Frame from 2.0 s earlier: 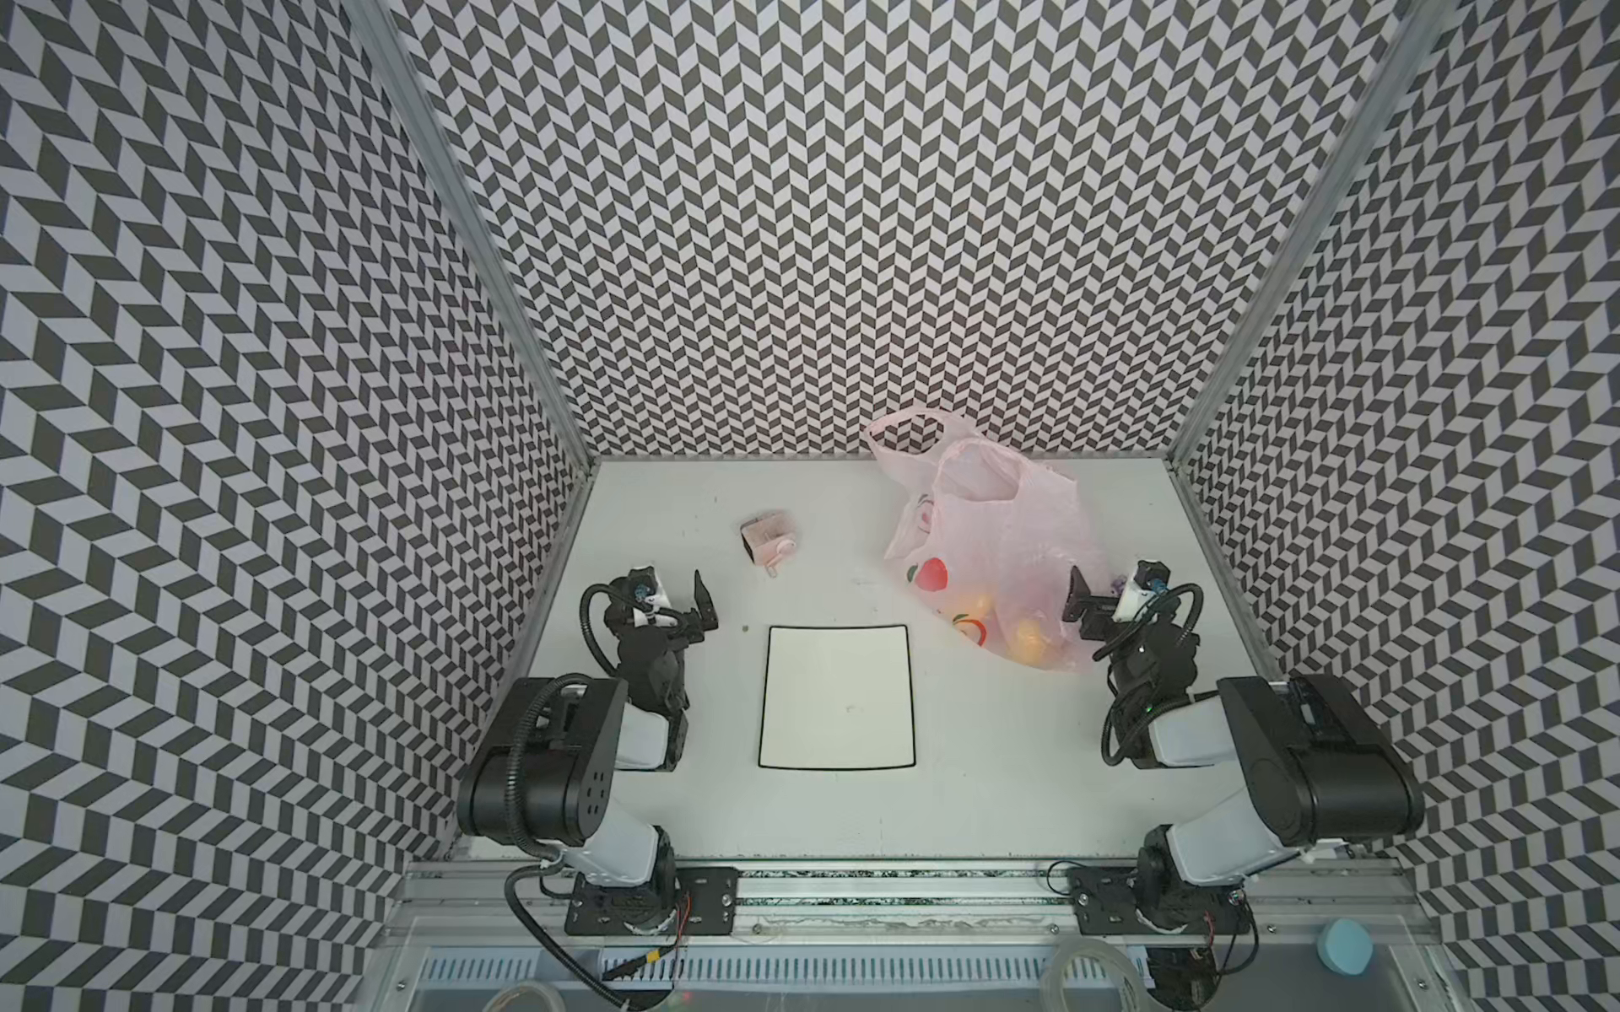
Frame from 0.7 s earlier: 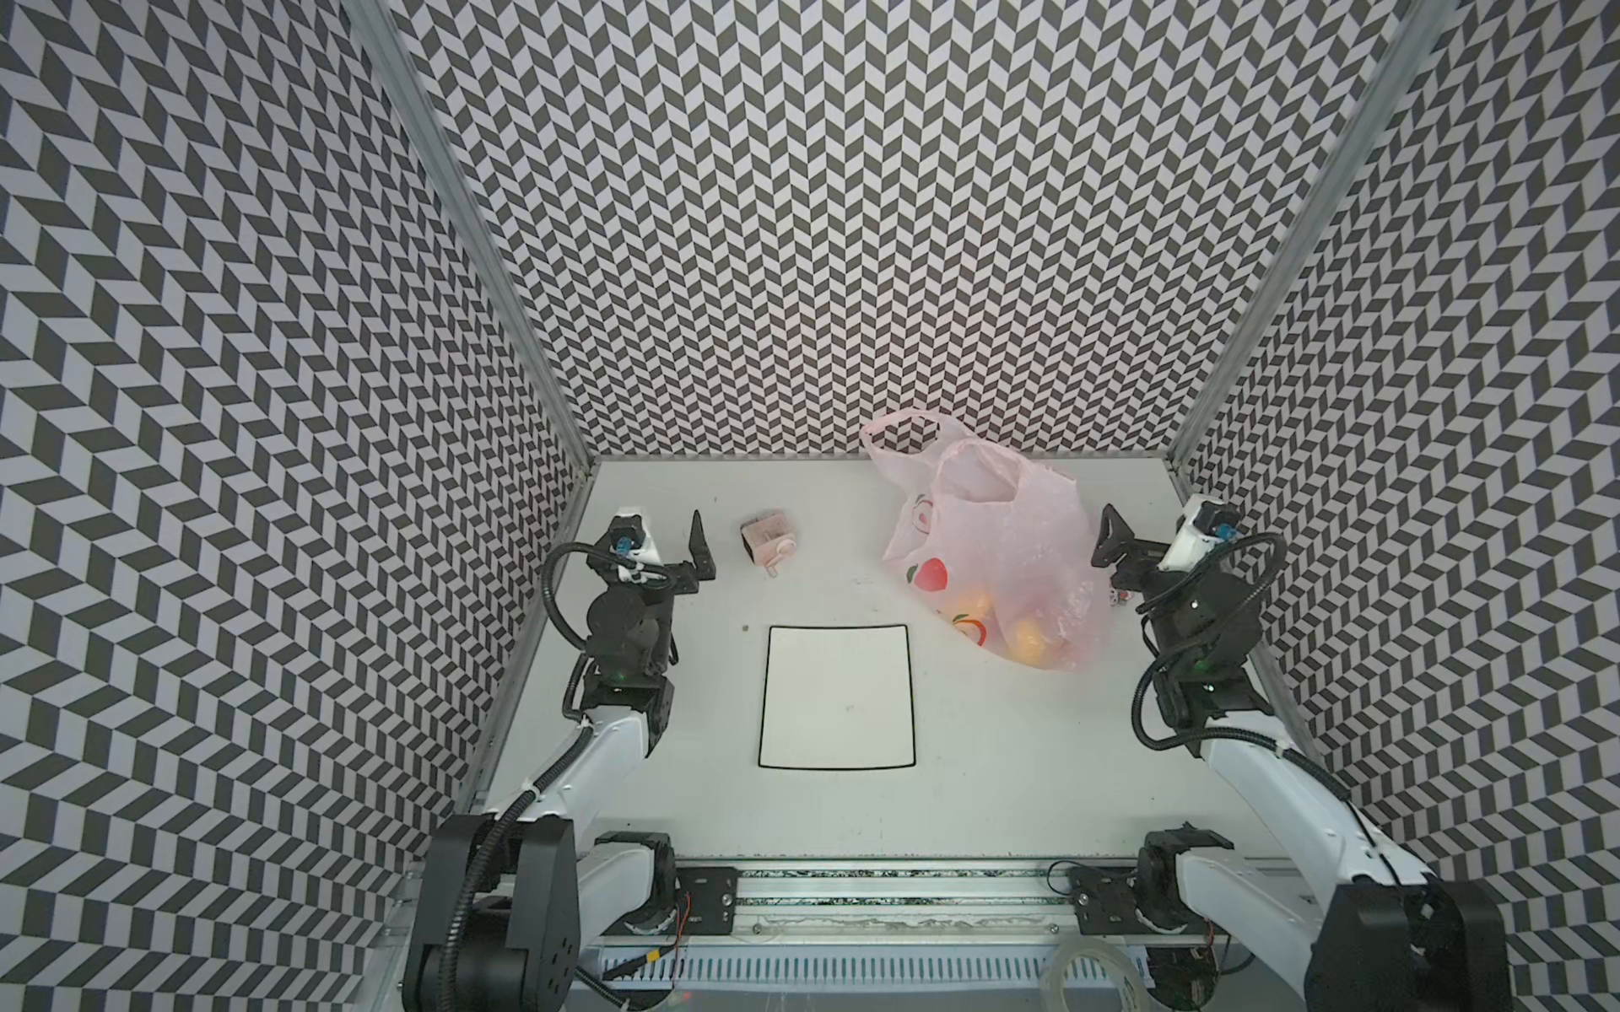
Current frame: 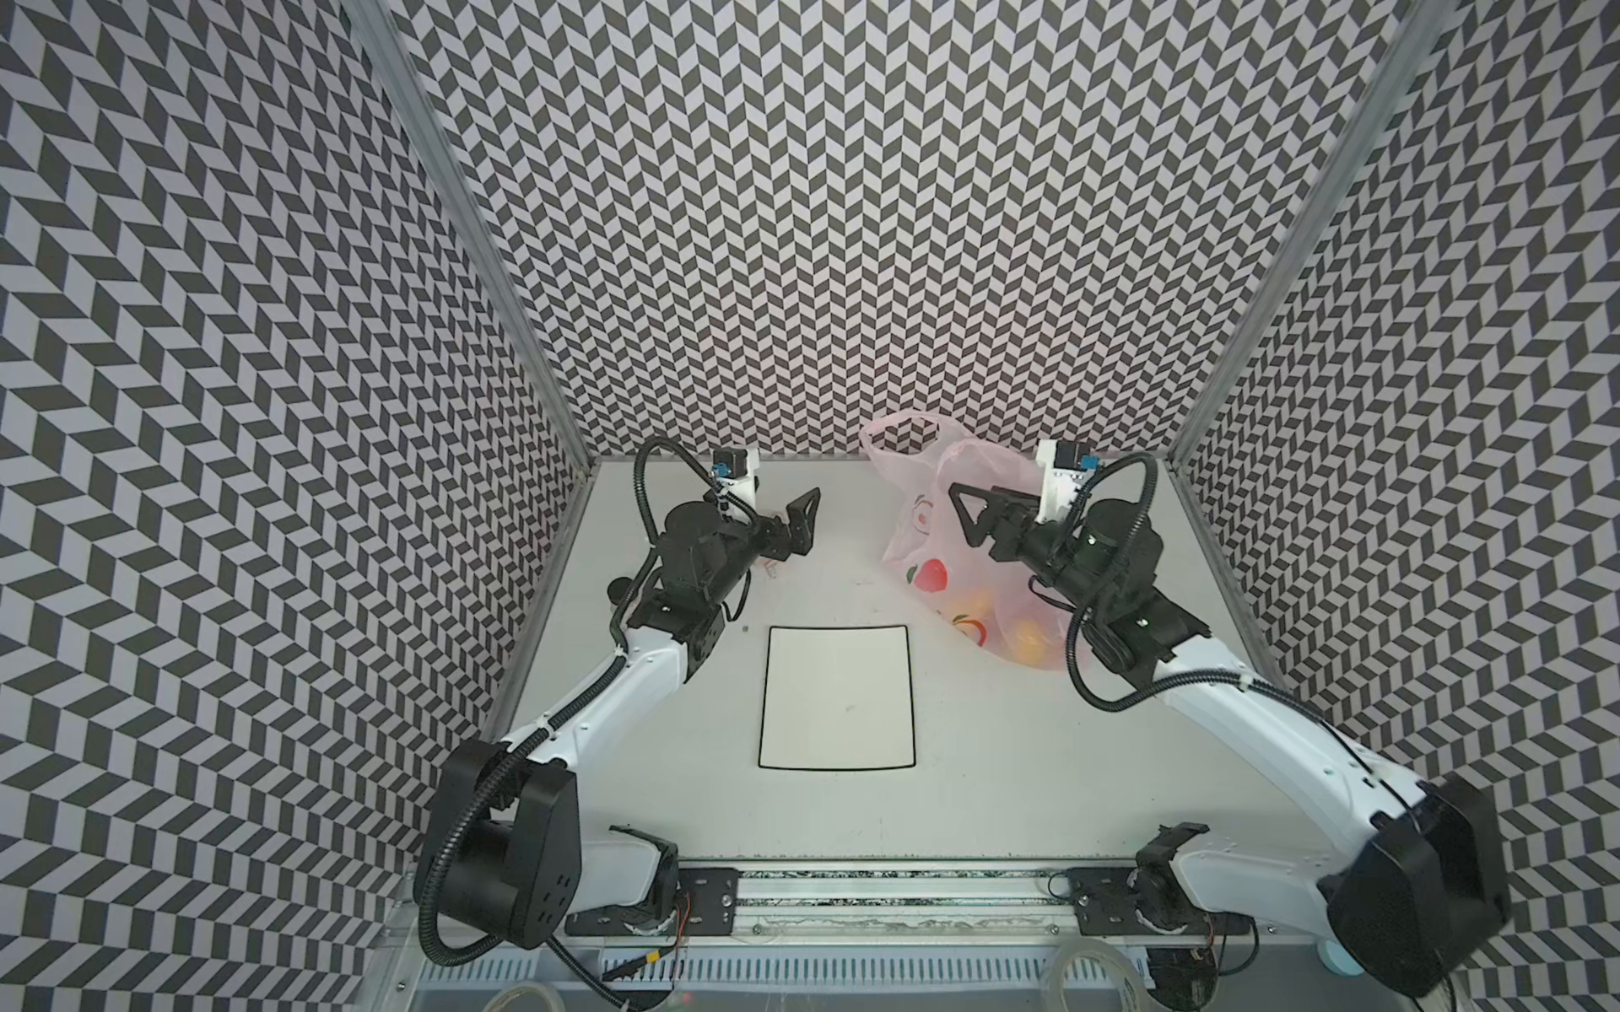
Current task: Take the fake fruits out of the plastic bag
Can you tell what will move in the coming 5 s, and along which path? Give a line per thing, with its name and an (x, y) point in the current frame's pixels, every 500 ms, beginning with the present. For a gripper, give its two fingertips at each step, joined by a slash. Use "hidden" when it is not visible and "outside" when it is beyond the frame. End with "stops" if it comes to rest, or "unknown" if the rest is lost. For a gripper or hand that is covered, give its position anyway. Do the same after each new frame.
pink plastic bag: (995, 544) (995, 544) (993, 545) (991, 546) (990, 546) (981, 524) (971, 507) (951, 513) (948, 528) (963, 549) (964, 549)
yellow pear: (975, 615) (975, 615) (975, 615) (976, 615) (977, 615) (966, 591) (949, 567) (908, 543) (889, 538) (899, 553) (899, 552)
yellow lemon: (1028, 638) (1028, 638) (1027, 638) (1026, 638) (1025, 638) (1013, 616) (996, 591) (964, 551) (951, 533) (962, 544) (962, 544)
left gripper: (792, 501)/(820, 488) (802, 509)/(823, 501) (827, 489)/(845, 487) (851, 470)/(866, 472) (876, 450)/(888, 458) (874, 403)/(883, 409) (871, 382)/(876, 387) (860, 471)/(865, 476) (859, 541)/(864, 546) (874, 570)/(879, 575) (887, 572)/(892, 577)
right gripper: (952, 486)/(997, 488) (937, 435)/(962, 428) (947, 460)/(966, 453) (957, 484)/(970, 478) (967, 509)/(975, 503) (988, 444)/(996, 440) (1008, 407)/(1016, 405) (1023, 483)/(1031, 481) (1046, 548)/(1054, 545) (1089, 587)/(1097, 569) (1092, 592)/(1106, 550)

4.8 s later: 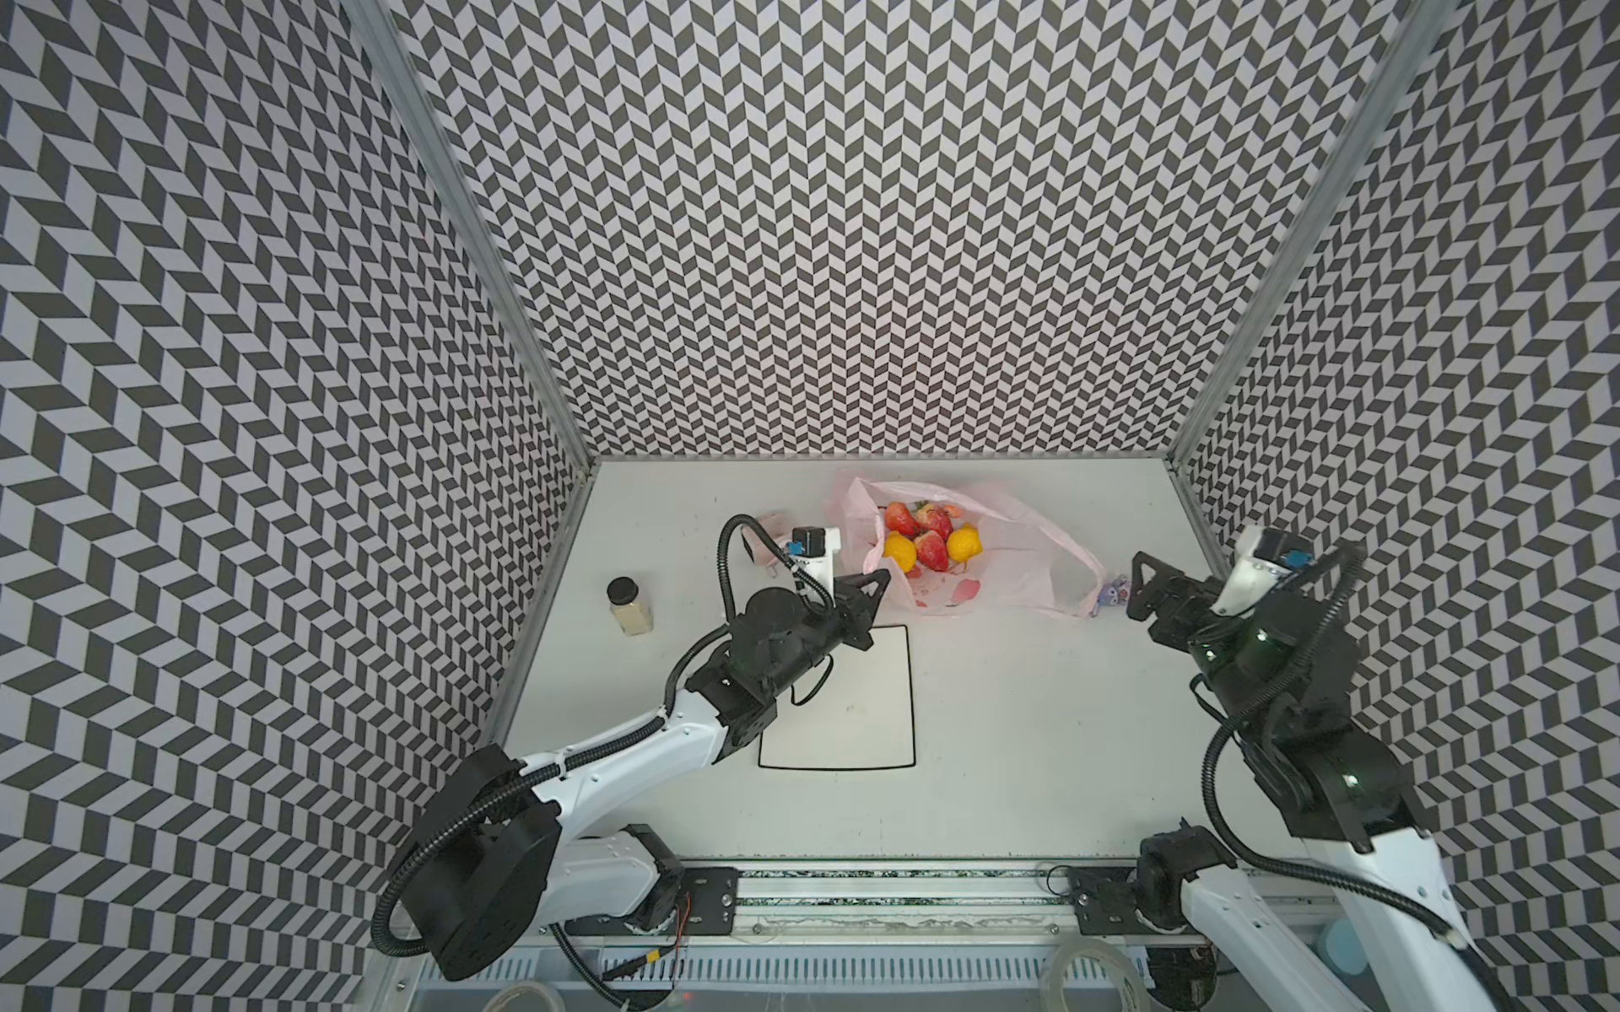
yellow pear: (899, 552) (899, 552) (899, 552) (897, 555) (896, 557) hidden hidden hidden hidden (909, 536) (926, 589)
left gripper: (886, 572)/(891, 577) (888, 572)/(893, 577) (884, 570)/(889, 575) (875, 569)/(880, 574) (870, 578)/(875, 583) (867, 597)/(873, 602) (864, 612)/(869, 617) (859, 612)/(864, 617) (855, 607)/(860, 612) (855, 603)/(860, 608) (845, 589)/(850, 594)
right gripper: (1129, 602)/(1139, 554) (1019, 573)/(1040, 541) (943, 565)/(971, 538) (903, 562)/(930, 537) (886, 564)/(909, 539) (882, 568)/(899, 541) (877, 572)/(889, 541) (871, 572)/(880, 544) (879, 568)/(885, 542) (890, 552)/(911, 529) (900, 608)/(934, 579)

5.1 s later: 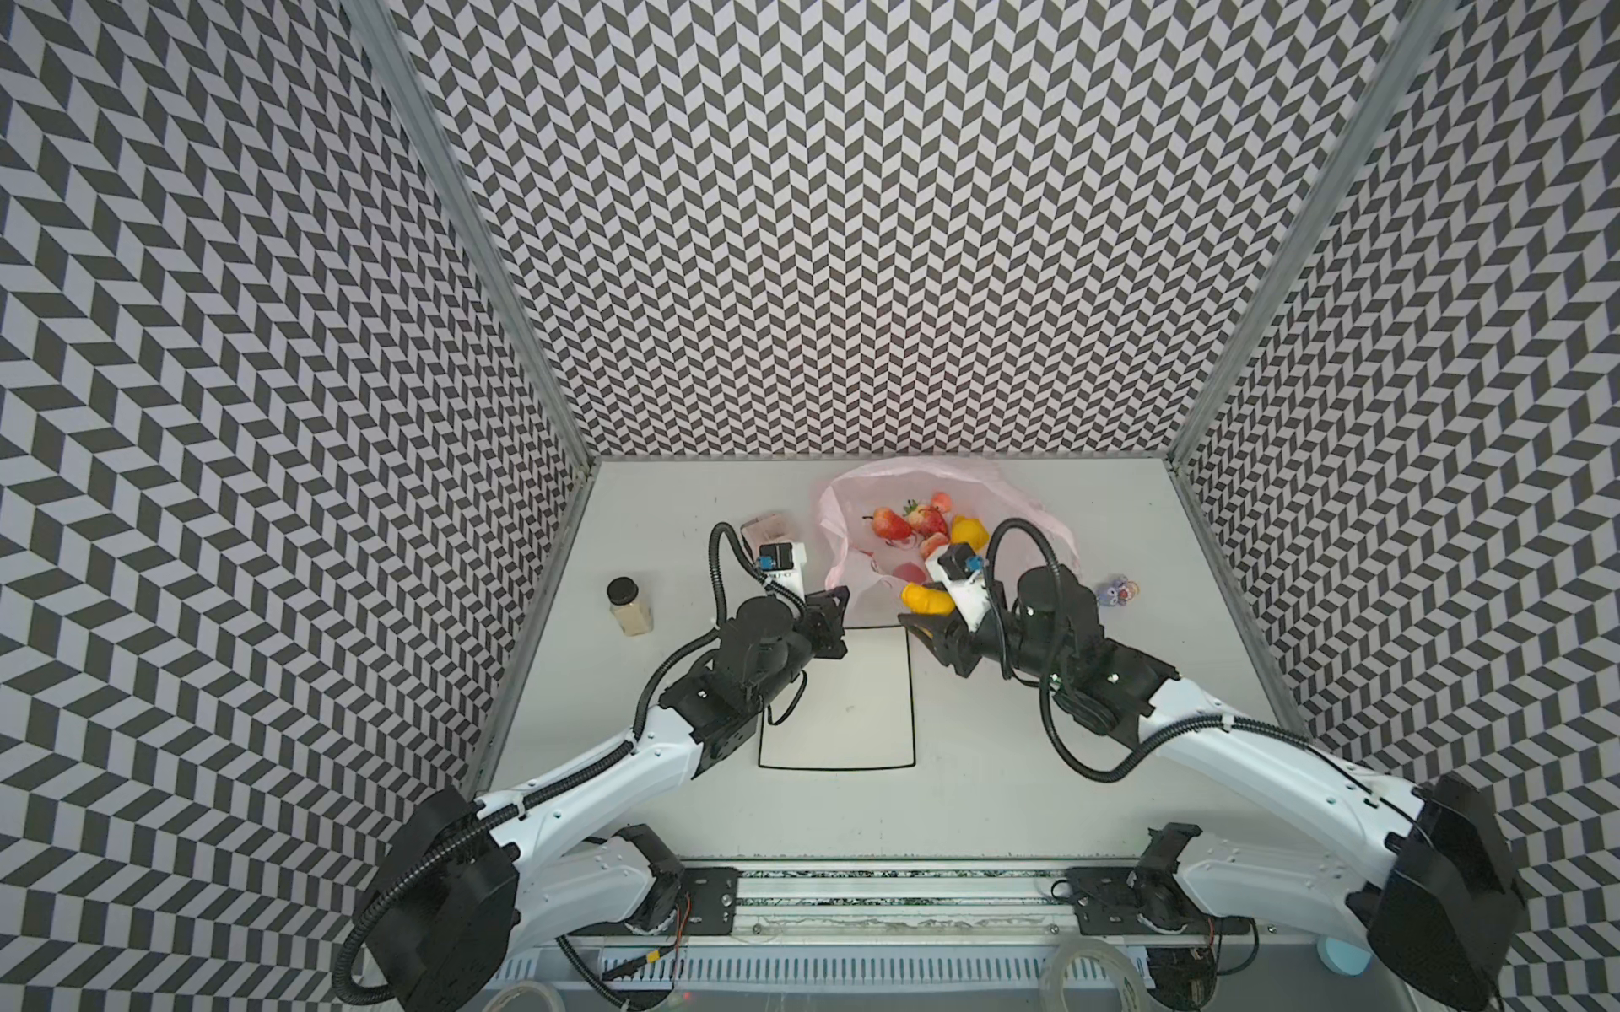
yellow pear: (929, 597) (866, 678) (854, 684) (859, 693) stops
right gripper: (901, 617)/(937, 587) (848, 701)/(876, 665) (837, 699)/(865, 665) (850, 686)/(881, 647) (876, 651)/(911, 612) (891, 582)/(923, 551) (899, 567)/(924, 536) (886, 562)/(911, 536) (888, 552)/(919, 534) stops

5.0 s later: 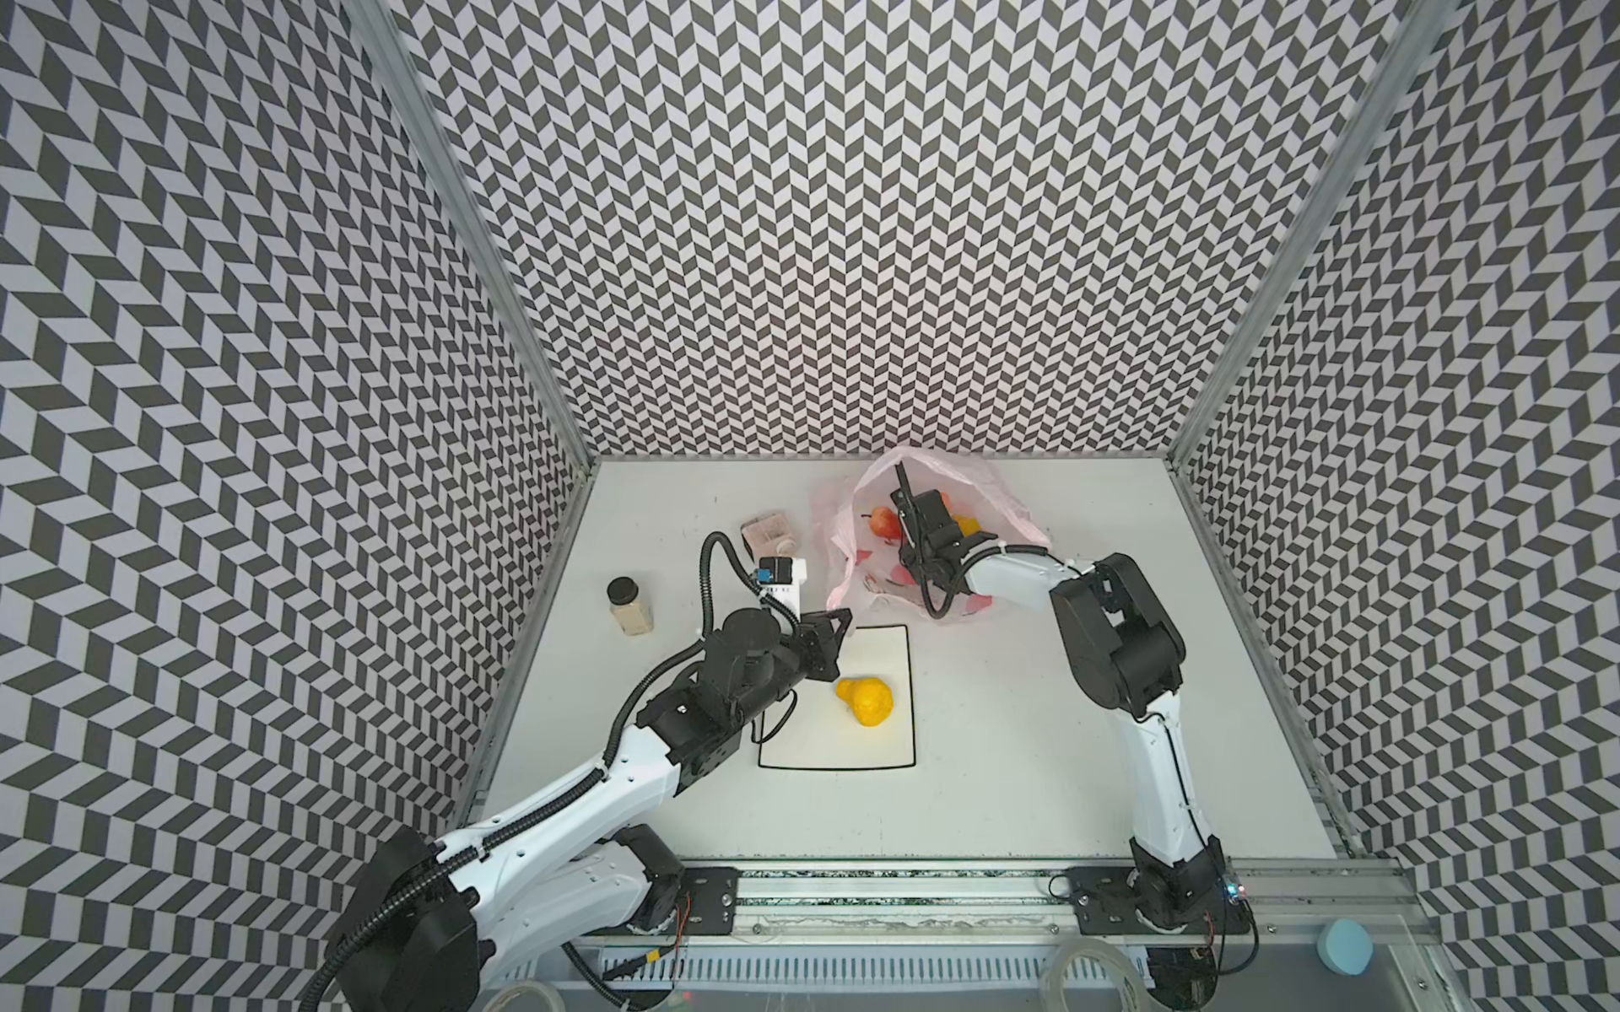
red strawberry: hidden (914, 559) (916, 614) (857, 701) hidden hidden hidden (818, 726) stops
left gripper: (845, 610)/(850, 615) (850, 603)/(855, 608) (844, 596)/(849, 601) (831, 580)/(836, 585) (823, 570)/(828, 575) (821, 573)/(826, 578) (819, 573)/(824, 578) (816, 573)/(821, 578) (815, 576)/(820, 581) (821, 579)/(826, 584) (834, 578)/(839, 583)
right gripper: (899, 554)/(924, 536) (901, 564)/(926, 543) (886, 624)/(920, 601) (834, 708)/(861, 684) (791, 737)/(816, 713) (787, 744)/(813, 709) (824, 718)/(850, 678) (899, 638)/(925, 605) (888, 579)/(910, 552) (874, 549)/(894, 524) (868, 541)/(888, 516)

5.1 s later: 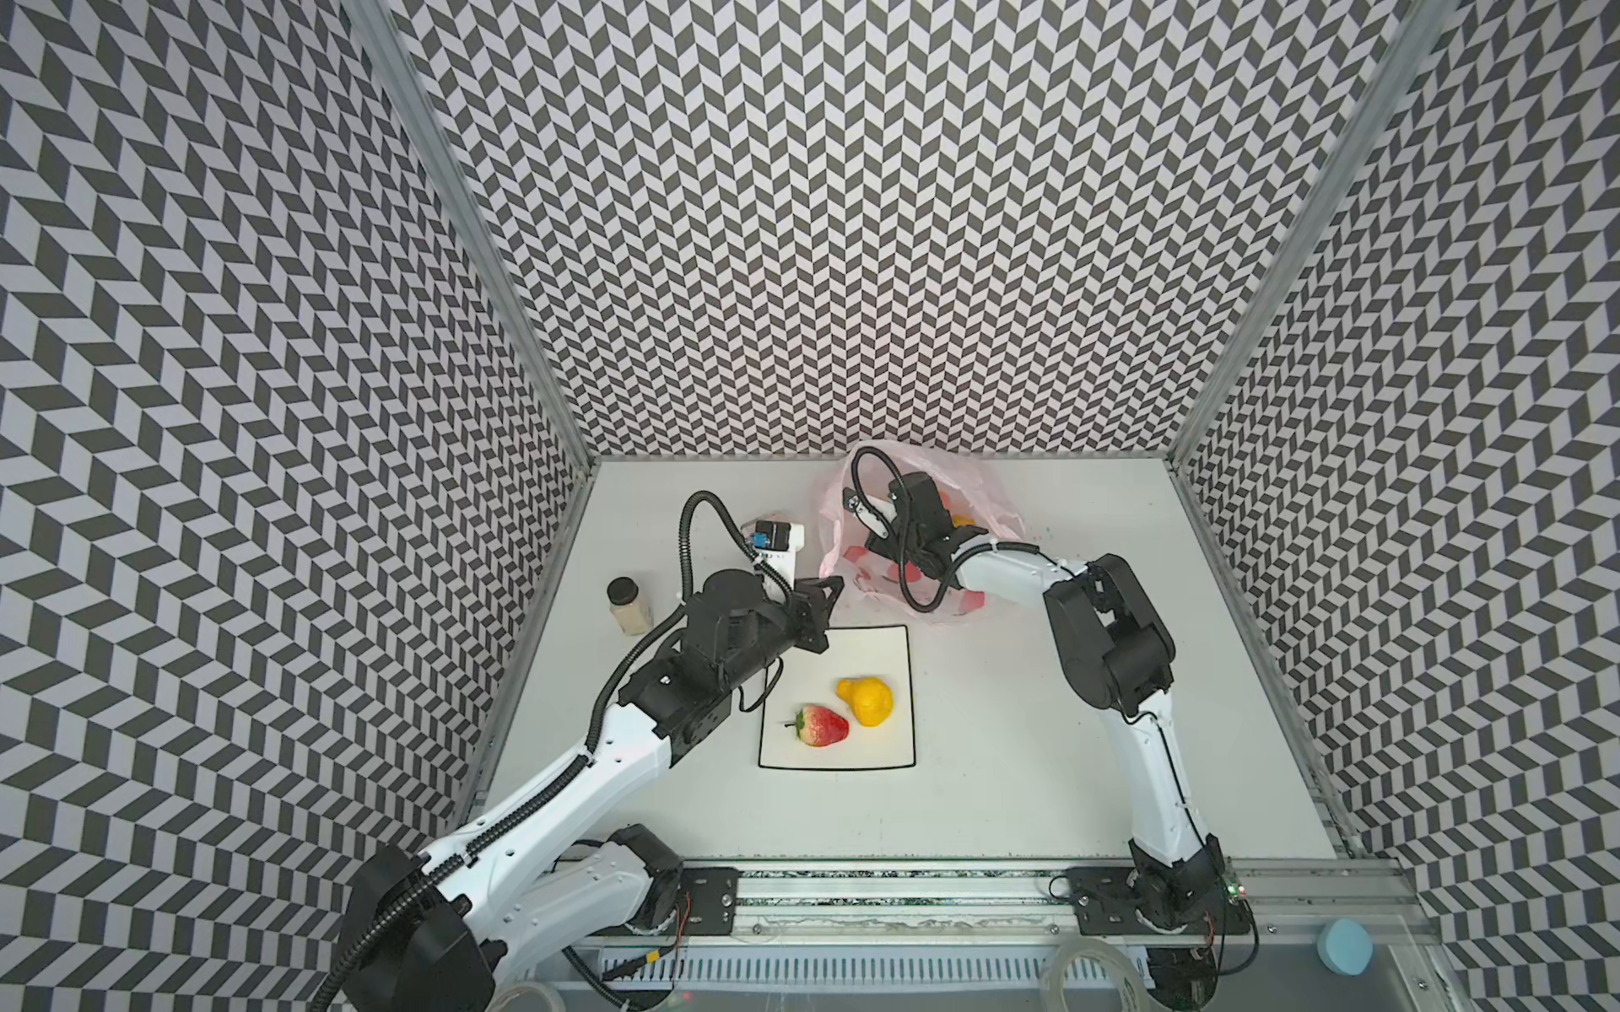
red-orange pear: hidden hidden hidden hidden (906, 562) (899, 628) (877, 651) (868, 655) stops
right gripper: (866, 541)/(886, 516) (858, 542)/(878, 519) (859, 547)/(879, 524) (863, 561)/(883, 538) (892, 571)/(914, 548) (882, 645)/(909, 615) (864, 667)/(887, 639) (856, 668)/(878, 640) (872, 644)/(899, 612) (906, 577)/(937, 547) (891, 566)/(916, 538)

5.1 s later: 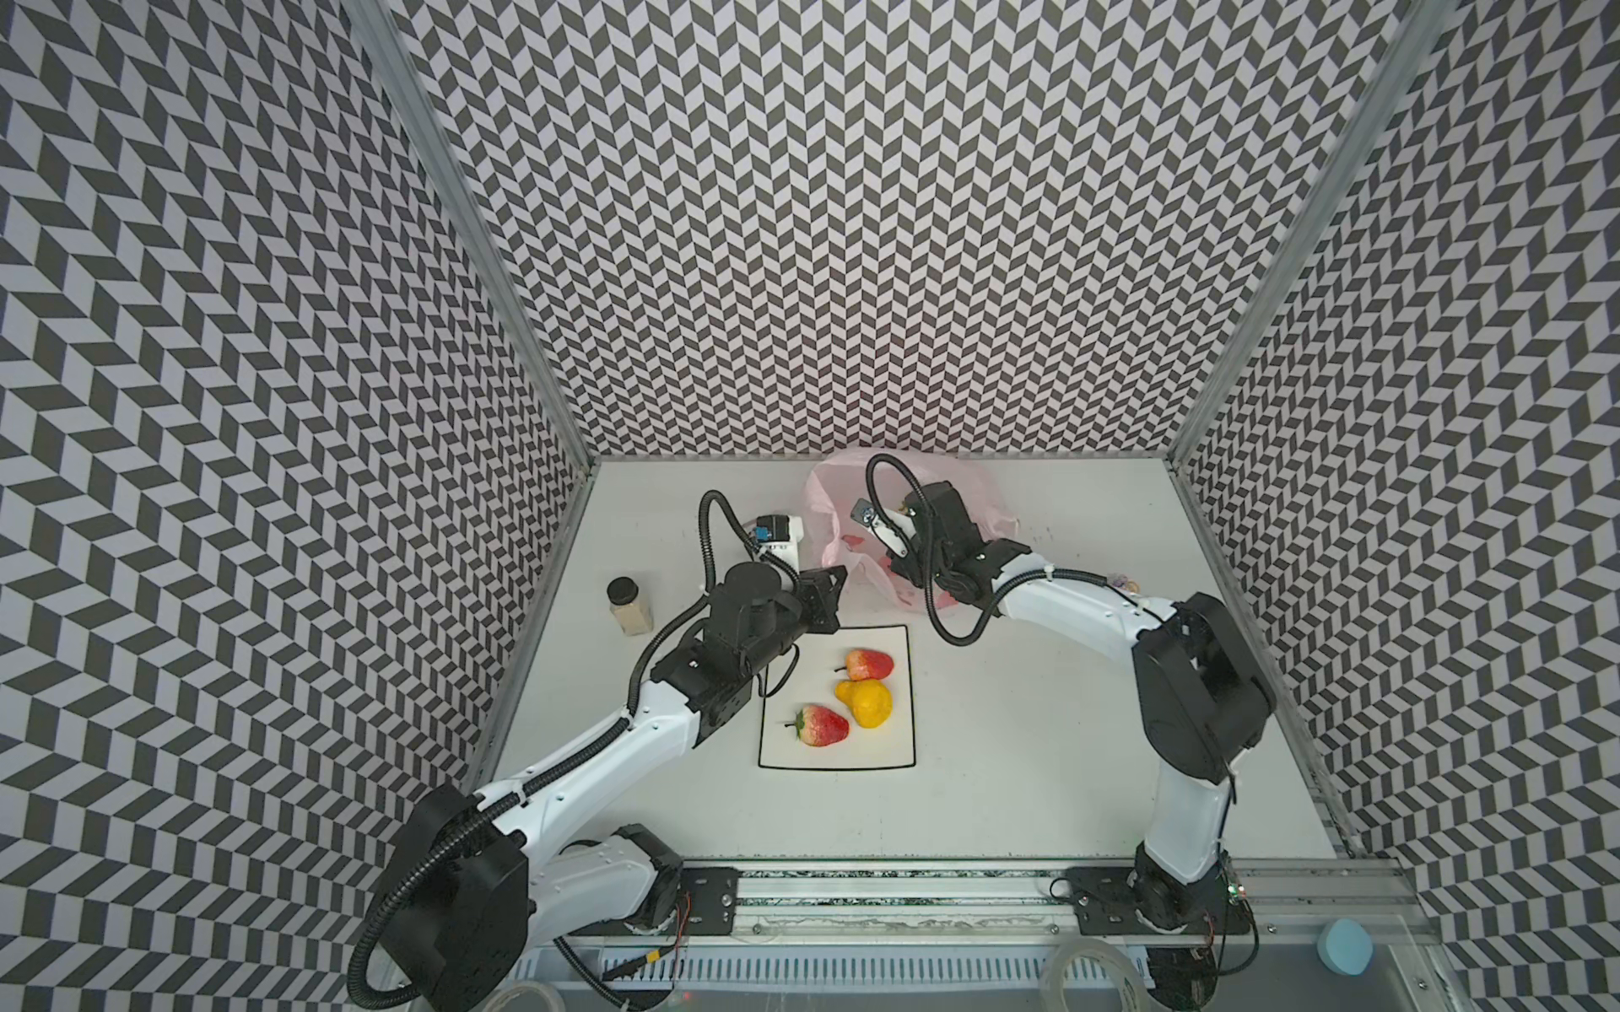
yellow lemon: hidden (957, 531) hidden hidden hidden hidden (911, 610) (844, 670) (802, 676) stops
left gripper: (843, 564)/(848, 569) (843, 567)/(848, 572) (843, 572)/(848, 577) (845, 579)/(850, 584) (850, 579)/(855, 584) (853, 573)/(858, 578) (856, 567)/(861, 572) (833, 550)/(838, 555) stops
right gripper: (888, 564)/(911, 536) (891, 562)/(916, 534) (911, 546)/(937, 521) (916, 549)/(941, 524) (907, 556)/(932, 533) (900, 585)/(929, 563) (894, 615)/(926, 595) (826, 680)/(856, 658) (785, 686)/(813, 663) (794, 694)/(821, 658) (825, 703)/(843, 660)

